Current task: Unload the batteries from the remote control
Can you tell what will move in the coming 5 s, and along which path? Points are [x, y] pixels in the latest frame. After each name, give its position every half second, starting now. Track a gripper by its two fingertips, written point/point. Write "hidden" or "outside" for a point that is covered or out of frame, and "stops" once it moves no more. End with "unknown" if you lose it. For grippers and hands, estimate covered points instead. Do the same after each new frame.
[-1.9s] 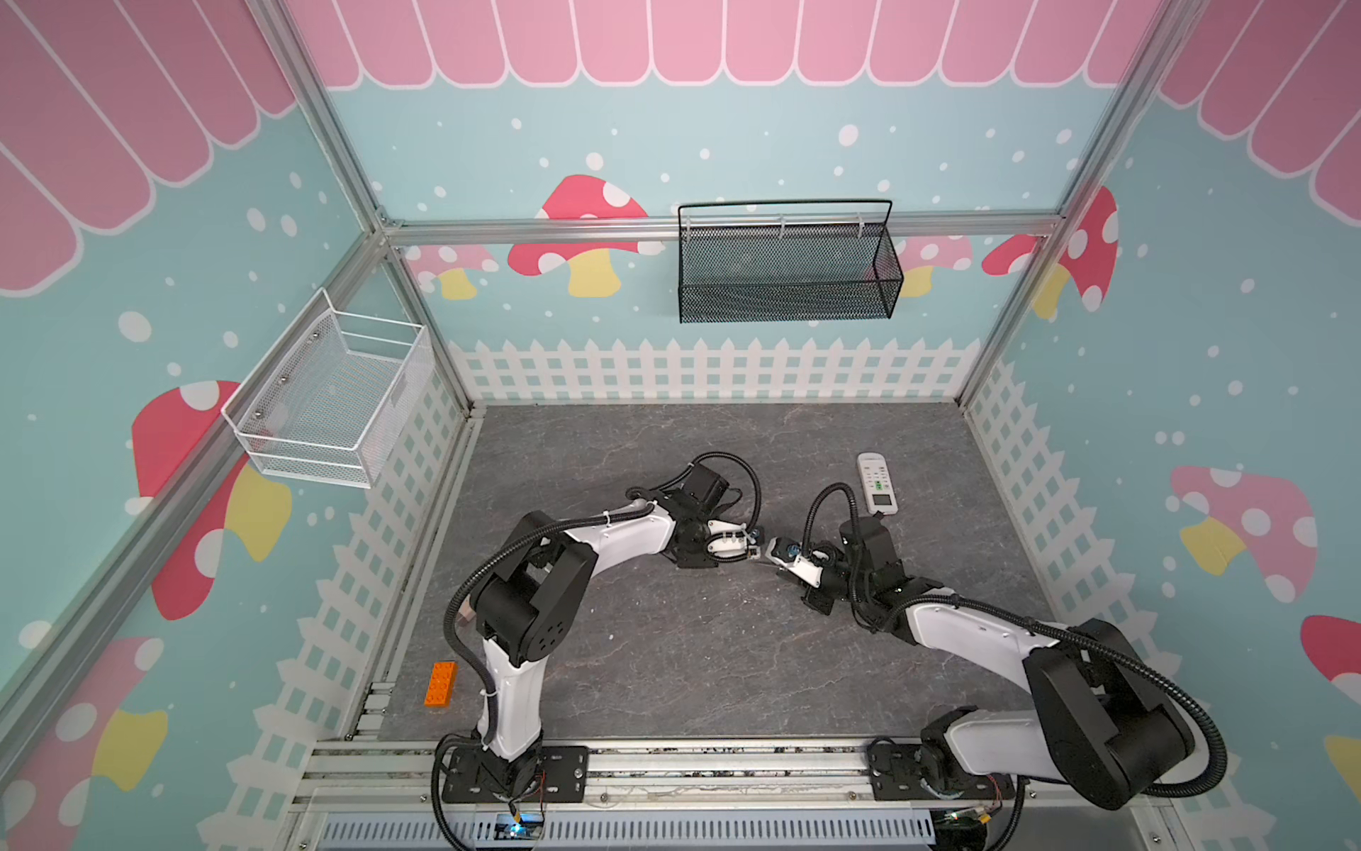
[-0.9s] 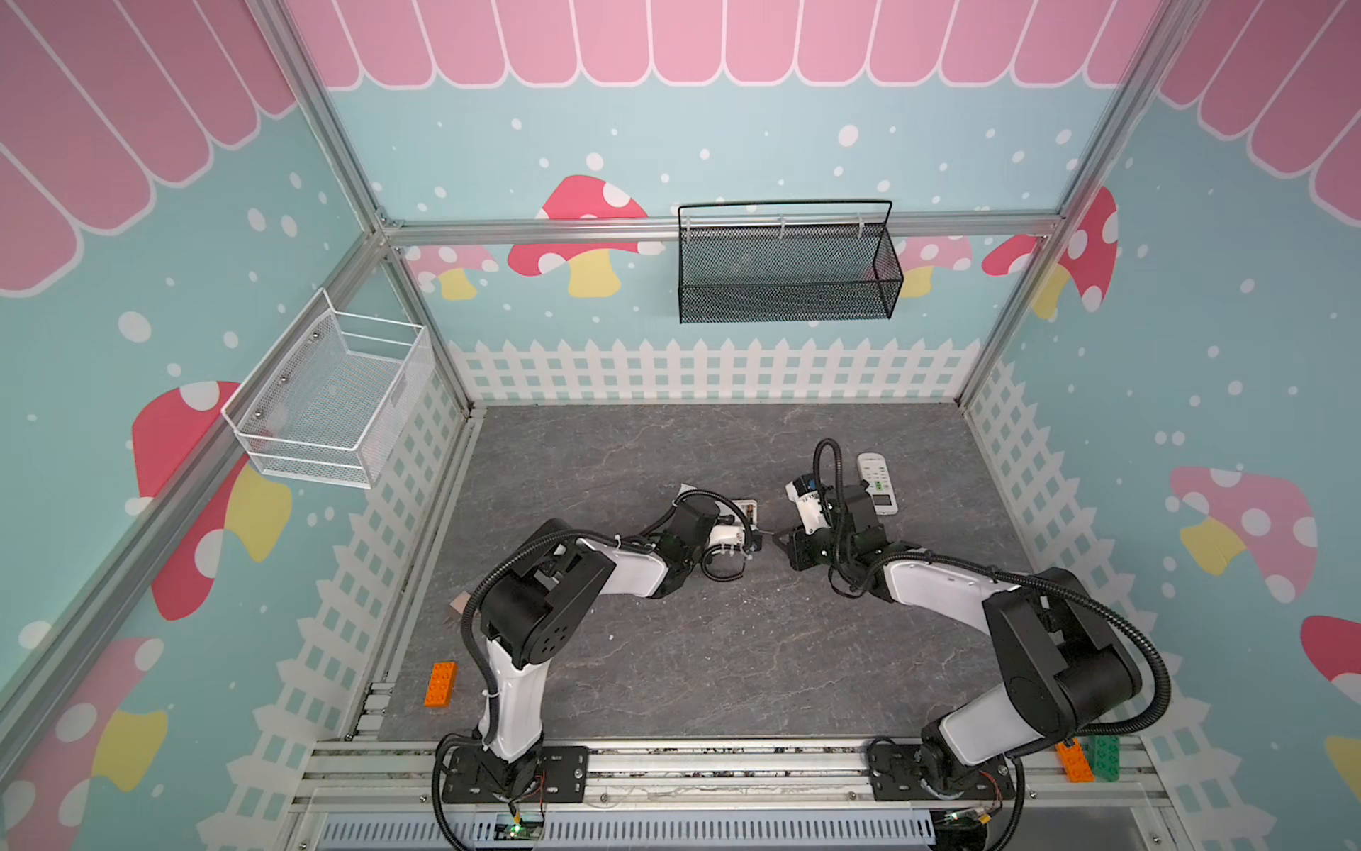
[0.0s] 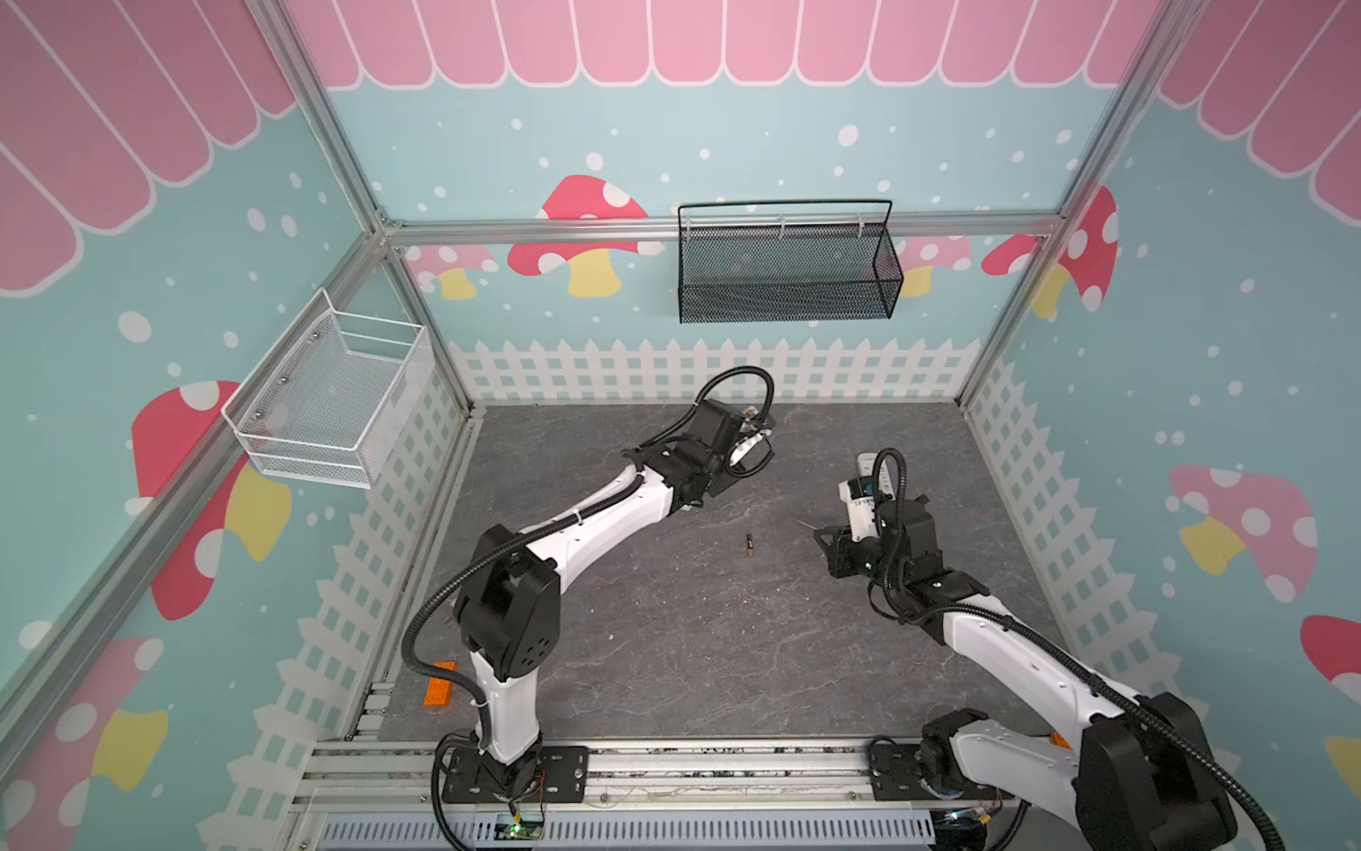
small clear-handled screwdriver: [825, 536] [796, 557] [769, 568] [737, 556] [718, 547] [745, 566] [764, 580] [766, 589] [766, 598] hidden hidden
robot's left gripper: [714, 438]/[730, 462] [664, 572]/[689, 582] [676, 584]/[702, 590] [659, 543]/[709, 553] [642, 479]/[670, 514] [679, 540]/[660, 585] [687, 547]/[657, 584] [676, 558]/[650, 588] stops
robot's right gripper: [816, 533]/[824, 532] [790, 562]/[798, 560] [769, 580]/[777, 578] [738, 551]/[745, 550] [708, 549]/[715, 546] [750, 566]/[756, 560] [765, 588]/[771, 582] [756, 591]/[761, 583] [736, 587]/[738, 576] [711, 592]/[712, 582] [697, 575]/[698, 565]

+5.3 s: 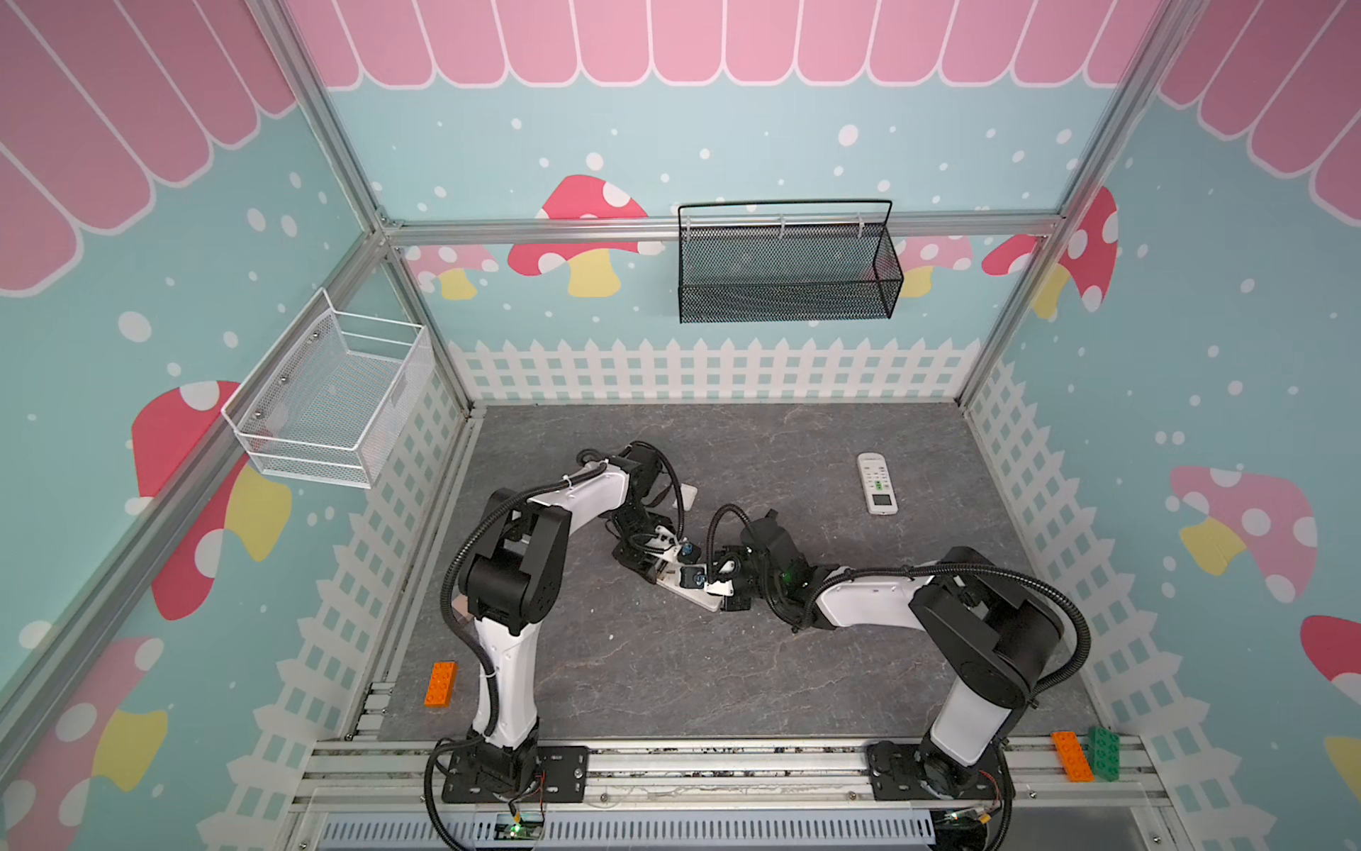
robot's left gripper: [668, 559]/[654, 580] [667, 560]/[653, 581] [666, 560]/[653, 581] [671, 562]/[654, 588] [671, 564]/[655, 588] [664, 562]/[649, 585] [671, 564]/[653, 589] [665, 557]/[647, 587] [599, 482]/[617, 512] [577, 505]/[607, 520] [575, 521]/[600, 533]
robot's right gripper: [693, 579]/[694, 569] [688, 578]/[688, 568] [684, 580]/[686, 571] [689, 587]/[691, 577] [691, 590]/[694, 580] [686, 585]/[688, 575] [685, 588]/[687, 578] [684, 586]/[687, 576] [726, 567]/[731, 559] [776, 548]/[784, 542] [788, 553]/[796, 547]

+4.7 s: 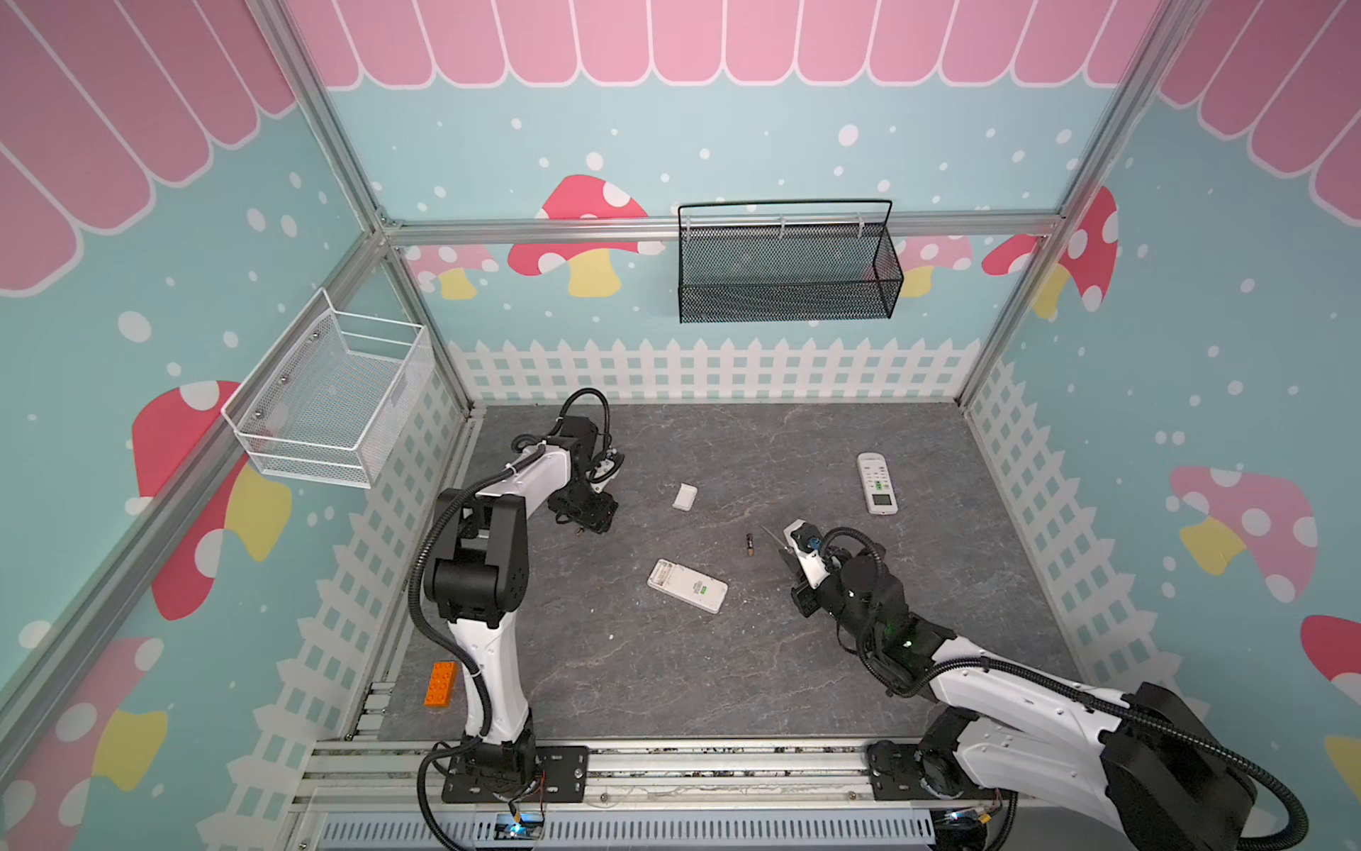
white remote control: [687, 583] [687, 583] [687, 583] [687, 583] [687, 583] [690, 583] [687, 555] [663, 497] [644, 468] stops
small clear-handled screwdriver: [791, 570] [803, 569] [817, 557] [842, 543] [893, 562] [889, 572] [887, 582] stops
robot's left gripper: [576, 513]/[605, 527] [577, 524]/[599, 534] [582, 506]/[611, 522] [683, 524]/[690, 565] [702, 556]/[686, 603] [699, 569]/[685, 602] [693, 558]/[686, 583] [649, 459]/[666, 477] [636, 452]/[658, 462] [633, 464]/[657, 471] [625, 458]/[665, 470]
robot's right gripper: [782, 551]/[790, 545] [797, 550]/[805, 544] [807, 548]/[815, 544] [841, 538]/[851, 536] [894, 556]/[903, 559] [903, 562]/[916, 569] [896, 563]/[920, 576] [887, 515]/[929, 529] [876, 492]/[918, 496] [863, 500]/[903, 501] [865, 499]/[892, 498]

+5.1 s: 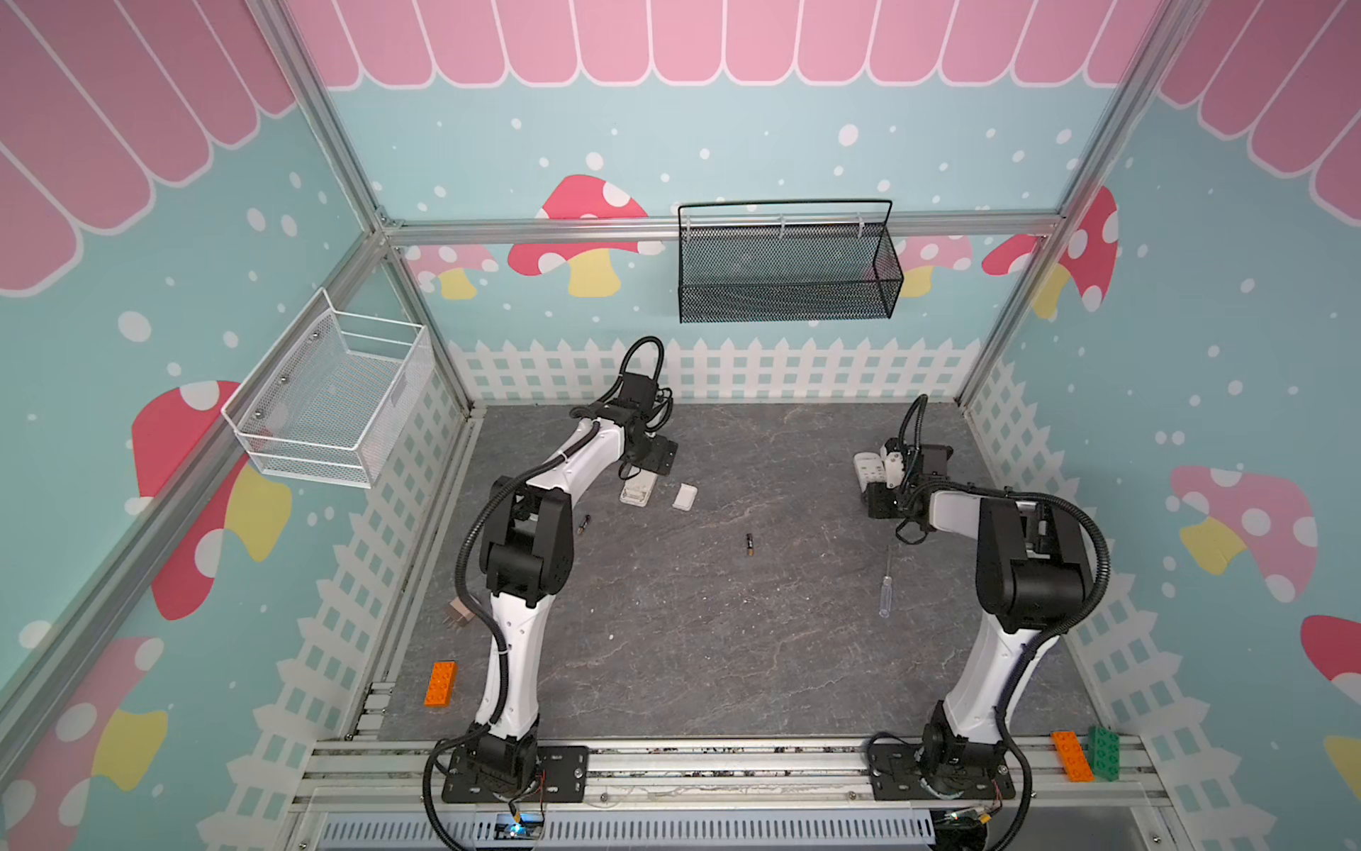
white remote control with green buttons: [872, 481] [865, 466] [808, 474] [766, 506] [757, 502] [758, 507] [760, 506] [763, 509] [771, 526] [780, 538] [783, 534]
white battery cover: hidden hidden hidden hidden hidden hidden hidden [732, 499] [738, 522] stops
robot's left gripper: [625, 449]/[666, 461] [656, 392]/[695, 421] [710, 406]/[714, 464] [746, 444]/[721, 495] [750, 479]/[729, 507] [746, 490]/[735, 503] [742, 490]/[736, 498] [726, 506]/[727, 512] [742, 522]/[744, 528] stops
robot's right gripper: [865, 498]/[890, 498] [859, 488]/[884, 485] [815, 505]/[828, 492] [786, 539]/[787, 521] [782, 536]/[781, 519] [779, 541]/[777, 523] [782, 553]/[784, 517] [797, 543]/[824, 501] [786, 548]/[800, 520] [786, 551]/[787, 544] [787, 545]/[789, 538]

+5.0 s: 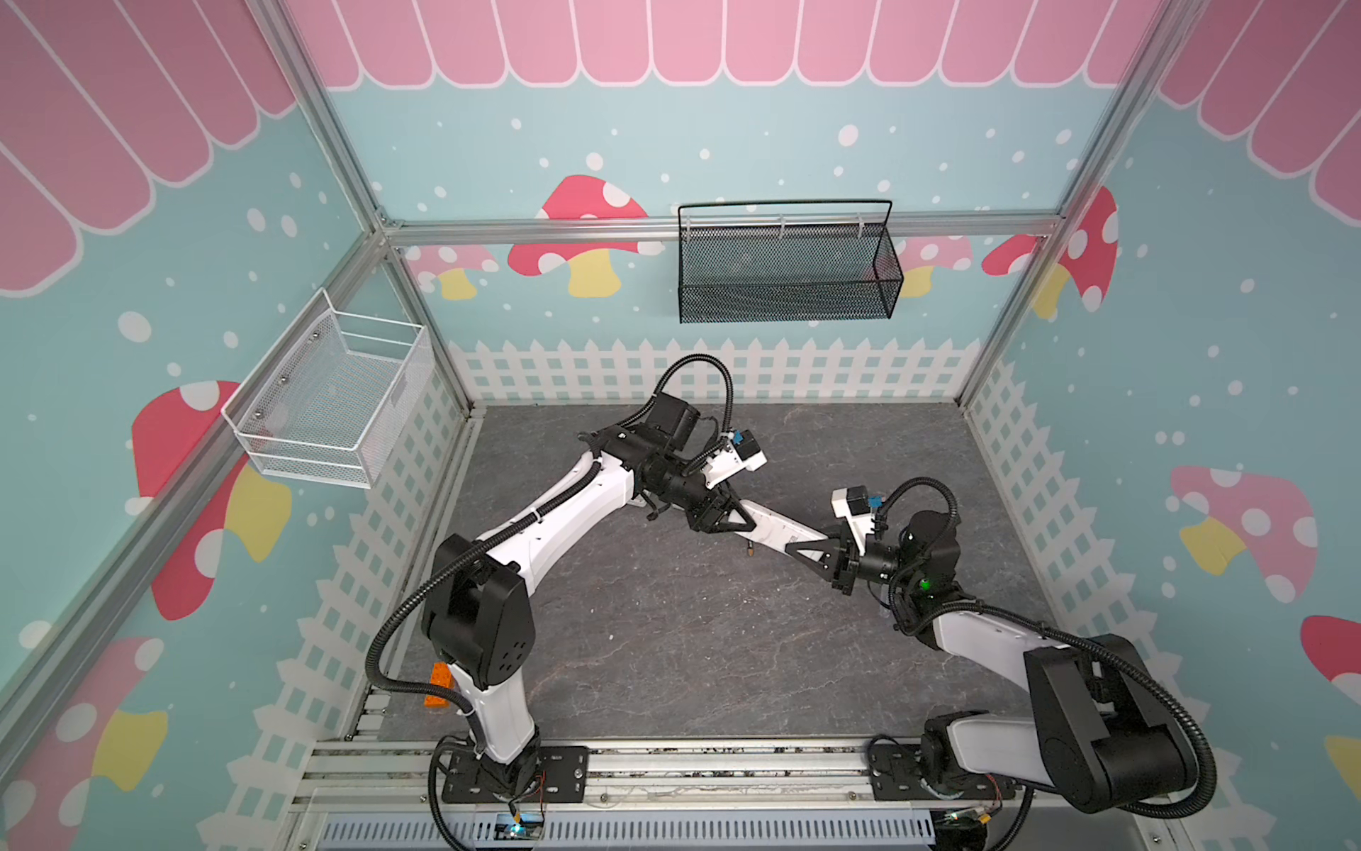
white remote control with green buttons: [783, 534] [791, 534] [796, 528] [796, 531] [793, 541] [789, 551] [761, 583] [757, 591] stops
white battery cover: [744, 519] [751, 517] [732, 508] hidden hidden hidden hidden hidden hidden hidden [636, 540]
robot's left gripper: [747, 514]/[753, 527] [751, 515]/[755, 522] [741, 508]/[746, 514] [687, 511]/[689, 513] [624, 525]/[626, 527] [643, 535]/[650, 544] [652, 504]/[676, 539] [669, 510]/[696, 552] [700, 500]/[727, 545] [692, 497]/[723, 538] [647, 478]/[688, 508]
robot's right gripper: [787, 545]/[789, 538] [792, 546]/[795, 540] [799, 543]/[802, 538] [803, 544]/[807, 539] [795, 561]/[799, 557] [793, 564]/[798, 560] [769, 594]/[773, 590] [766, 601]/[772, 596] [767, 593]/[786, 582] [774, 581]/[808, 551] [771, 628]/[791, 580]

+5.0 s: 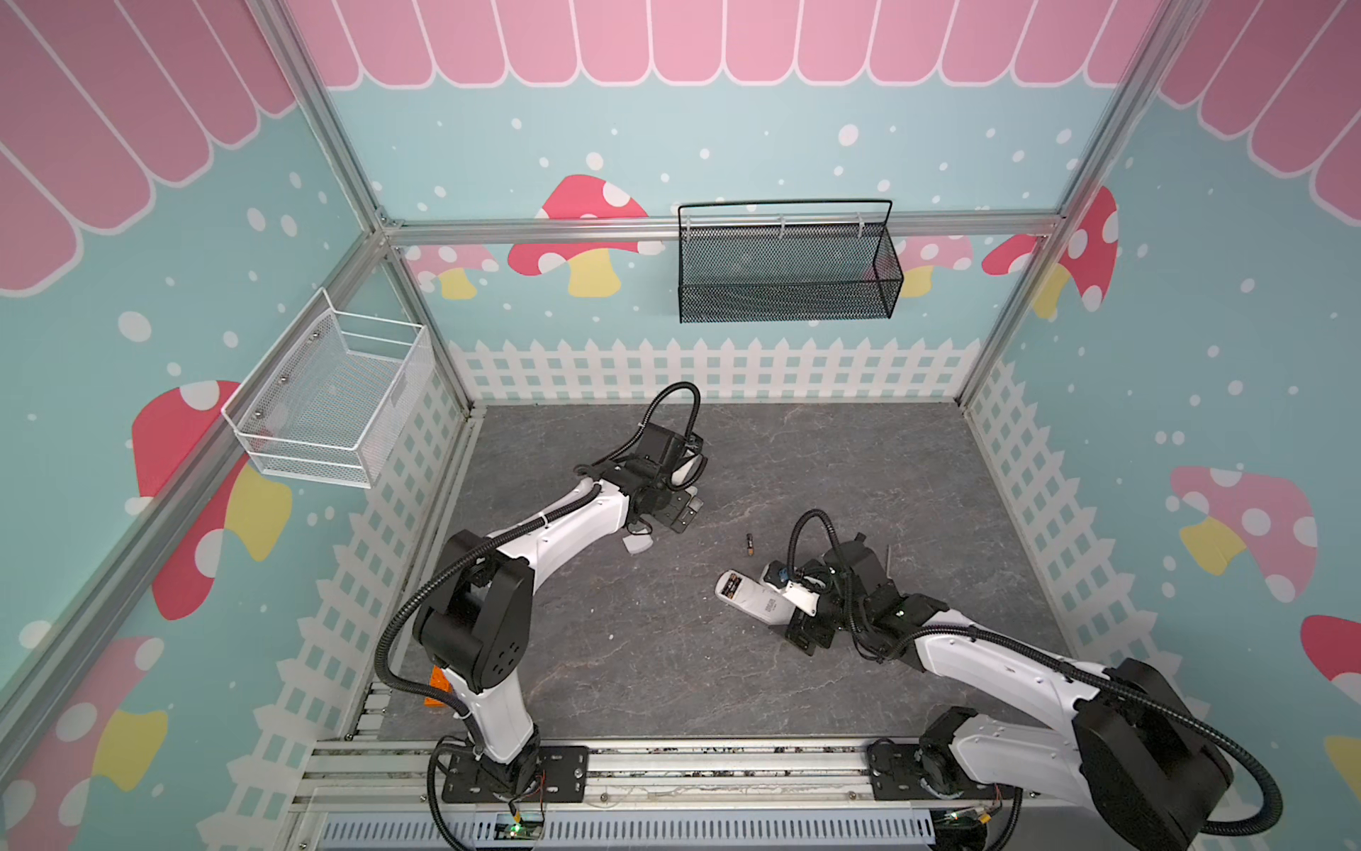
small dark battery: [749, 543] [749, 543] [749, 543] [749, 543] hidden hidden hidden hidden hidden [678, 525] [678, 525]
robot's left gripper: [647, 478]/[688, 508] [644, 478]/[686, 506] [640, 481]/[682, 507] [666, 500]/[698, 537] [659, 541]/[683, 587] [648, 530]/[678, 573] [635, 517]/[667, 557] [614, 506]/[651, 542] [637, 528]/[667, 570] [703, 586]/[704, 643] [724, 576]/[723, 632]
robot's right gripper: [771, 628]/[791, 580] [778, 621]/[801, 576] [784, 600]/[813, 560] [791, 569]/[827, 539] [741, 525]/[767, 515] [743, 545]/[764, 541] [745, 544]/[752, 543] [693, 534]/[698, 532] [681, 520]/[699, 515] [797, 529]/[834, 527] [858, 585]/[900, 595]

